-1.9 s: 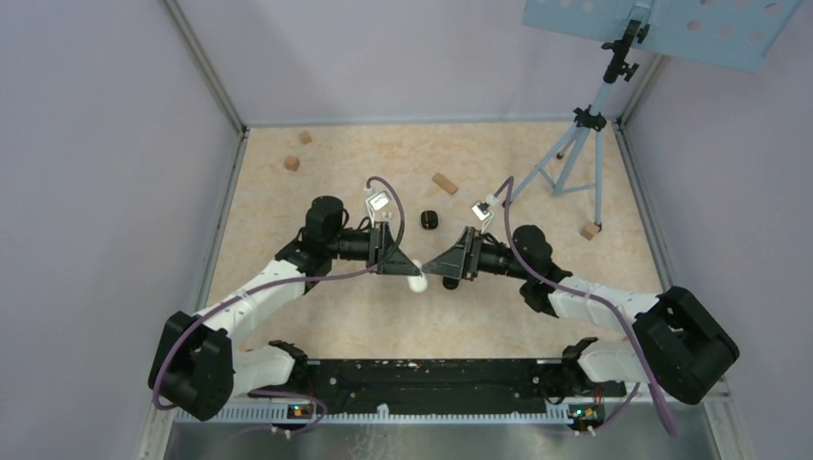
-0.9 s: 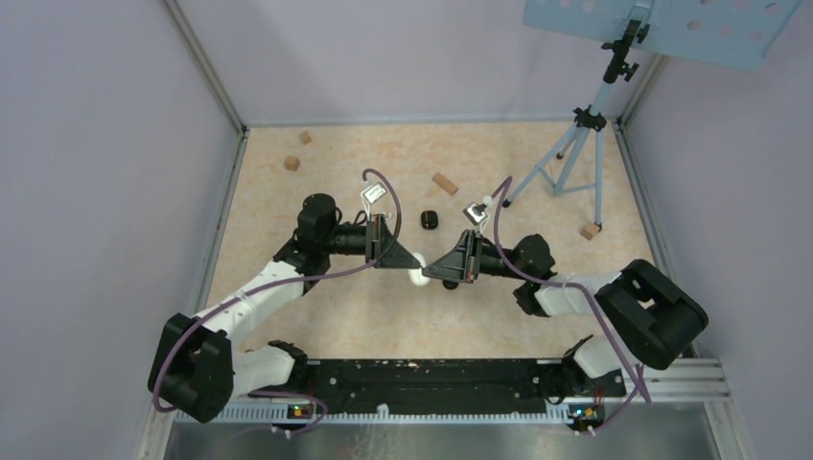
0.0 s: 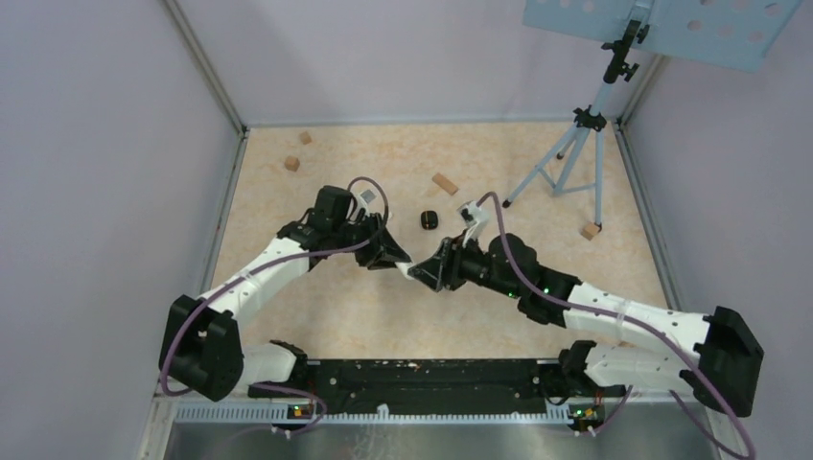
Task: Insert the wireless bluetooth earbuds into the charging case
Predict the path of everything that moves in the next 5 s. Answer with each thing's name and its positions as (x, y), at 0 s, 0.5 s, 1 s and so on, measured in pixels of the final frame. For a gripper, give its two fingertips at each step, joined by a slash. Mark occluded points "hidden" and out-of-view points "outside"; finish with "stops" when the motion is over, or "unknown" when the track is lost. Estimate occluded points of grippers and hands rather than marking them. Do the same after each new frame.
white earbud charging case: (406, 269) hidden hidden hidden hidden (445, 254) (436, 246) (426, 244) stops
robot's left gripper: (404, 263)/(409, 259) (392, 269)/(398, 264) (391, 272)/(397, 267) (390, 271)/(396, 266) (387, 269)/(410, 249) (365, 241)/(385, 219) (384, 247)/(395, 238) (406, 249)/(411, 245) (417, 245)/(419, 242) stops
robot's right gripper: (409, 270)/(423, 263) (396, 292)/(414, 276) (393, 282)/(404, 271) (396, 277)/(399, 275) (397, 277)/(401, 274) (430, 274)/(434, 272) (441, 252)/(443, 252) (427, 250)/(427, 250) (425, 251)/(425, 251) (425, 251)/(425, 251) (431, 245)/(433, 247)

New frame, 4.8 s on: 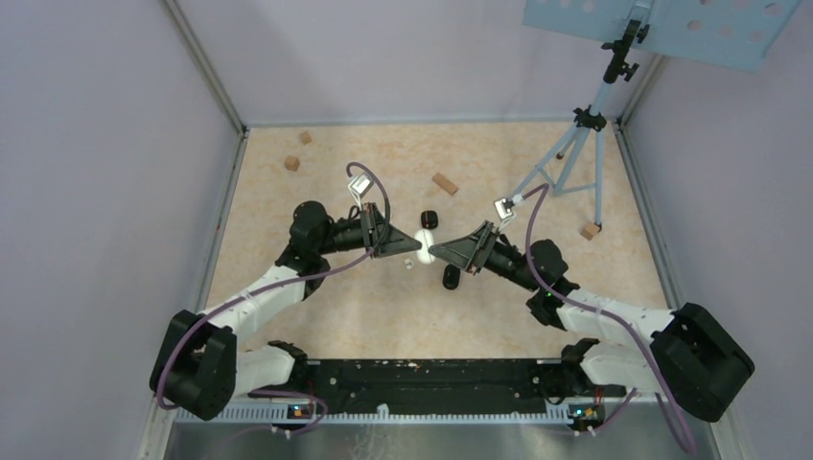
white earbud charging case: (424, 247) (426, 248) (427, 253) (432, 244) (435, 232) stops
robot's left gripper: (421, 244)/(421, 244) (419, 246)/(419, 246) (419, 251)/(419, 251) (424, 243)/(424, 243) (427, 223)/(427, 223) stops
robot's right gripper: (430, 247)/(432, 248) (435, 244)/(436, 246) (440, 245)/(441, 246) (442, 248)/(437, 251) (443, 238)/(433, 239) (444, 228)/(433, 228) stops

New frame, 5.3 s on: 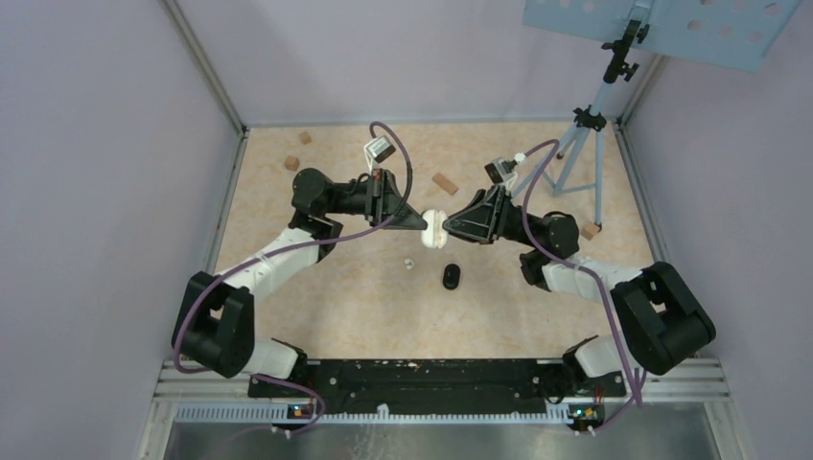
white earbud charging case: (434, 229) (436, 233) (437, 238) (439, 232) (440, 230) (438, 235) (430, 266) (413, 315) (404, 348) stops
robot's left gripper: (427, 224)/(427, 224) (426, 224)/(426, 224) (420, 226)/(420, 222) (407, 227)/(419, 227) (424, 233)/(435, 232) (434, 231)/(438, 230) (437, 232)/(437, 232) (431, 234)/(431, 234) (379, 262)/(386, 260) (338, 265)/(358, 253) (333, 269)/(354, 257)
robot's right gripper: (441, 223)/(436, 224) (440, 223)/(437, 223) (444, 231)/(441, 232) (445, 219)/(446, 221) (443, 224)/(445, 226) (443, 223)/(444, 225) (443, 226)/(449, 236) (449, 233)/(459, 241) (434, 293)/(455, 286) (405, 332)/(433, 321) (388, 344)/(417, 338)

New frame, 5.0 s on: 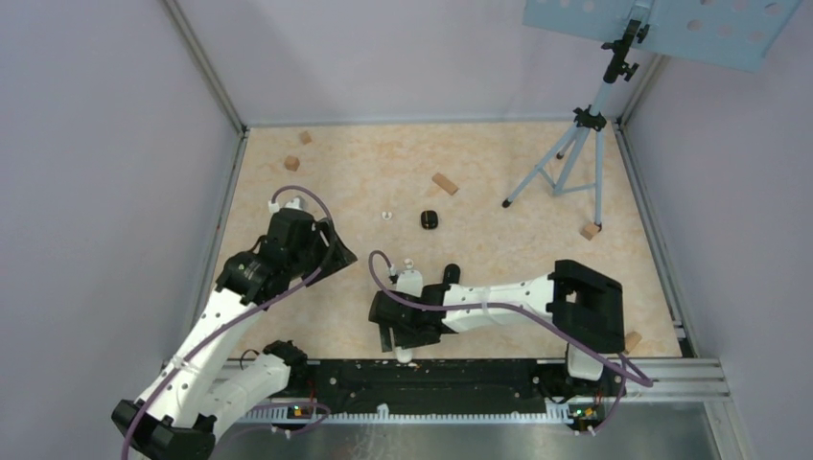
white earbud charging case: (404, 348) (406, 348) (415, 336) (411, 319) (406, 303) (402, 310) (397, 310) (393, 306) hidden hidden hidden
robot's left gripper: (332, 269)/(354, 258) (330, 269)/(352, 258) (338, 270)/(362, 258) (379, 288)/(398, 278) (393, 297)/(406, 289) (397, 303)/(404, 299) (398, 303)/(398, 303) (392, 289)/(394, 288) (389, 288)/(392, 286) (388, 287)/(392, 284) (380, 285)/(402, 267)
robot's right gripper: (388, 345)/(417, 340) (397, 345)/(415, 344) (407, 332)/(421, 330) (401, 307)/(412, 300) (402, 310)/(412, 302) (396, 313)/(406, 305) (392, 312)/(402, 304) (391, 306)/(417, 289) (383, 300)/(400, 288) (393, 293)/(395, 291) (412, 292)/(416, 290)

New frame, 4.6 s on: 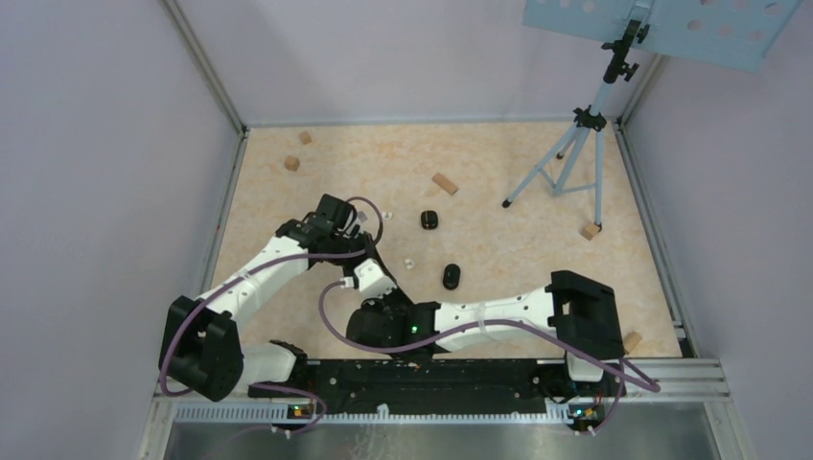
white earbud charging case: hidden hidden hidden (415, 277) (410, 278) (408, 278) (409, 277) (408, 276) (407, 271) (405, 264) (406, 259)
robot's left gripper: (389, 285)/(394, 282) (378, 281)/(399, 262) (384, 289)/(398, 277) (396, 278)/(400, 270) (400, 277)/(401, 272) (404, 281)/(405, 277) (405, 275)/(405, 275) (402, 275)/(402, 275) (401, 273)/(401, 273) (399, 249)/(399, 249) (398, 248)/(398, 248)
robot's right gripper: (394, 292)/(396, 290) (421, 293)/(425, 291) (439, 276)/(442, 276) (415, 277)/(416, 277) (410, 279)/(410, 279) (409, 279)/(409, 279) (409, 276)/(409, 277) (416, 277)/(416, 281) (414, 281)/(414, 285) (411, 271)/(407, 274) (412, 258)/(408, 260)

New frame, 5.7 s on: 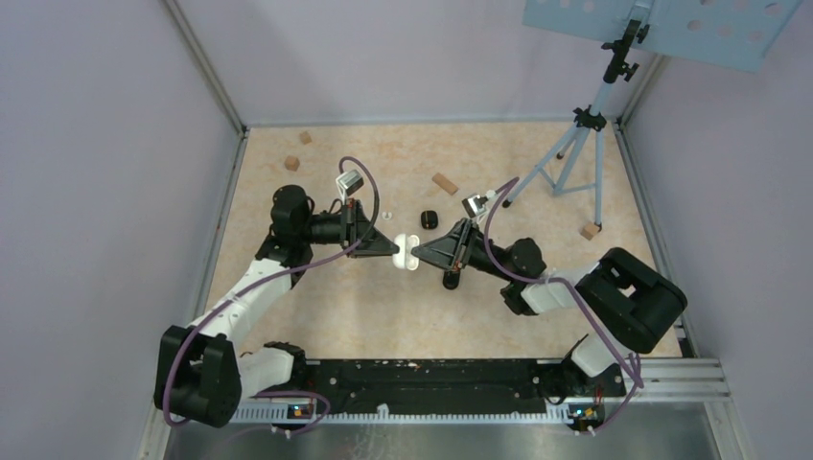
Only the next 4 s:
white earbud charging case: (406, 252) (409, 248) (413, 246) (422, 253) (422, 255) (422, 257) (422, 257) (423, 255) (416, 246)
robot's left gripper: (398, 249)/(398, 249) (397, 250)/(398, 247) (392, 253)/(400, 245) (388, 251)/(407, 250) (400, 256)/(421, 255) (407, 258)/(423, 258) (414, 256)/(422, 256) (415, 256)/(422, 256) (413, 242)/(418, 241)
robot's right gripper: (411, 249)/(410, 249) (411, 249)/(411, 250) (418, 242)/(419, 243) (428, 252)/(430, 253) (427, 256)/(429, 256) (427, 256)/(429, 257) (427, 257)/(429, 258) (423, 259)/(449, 263) (439, 246)/(449, 243)

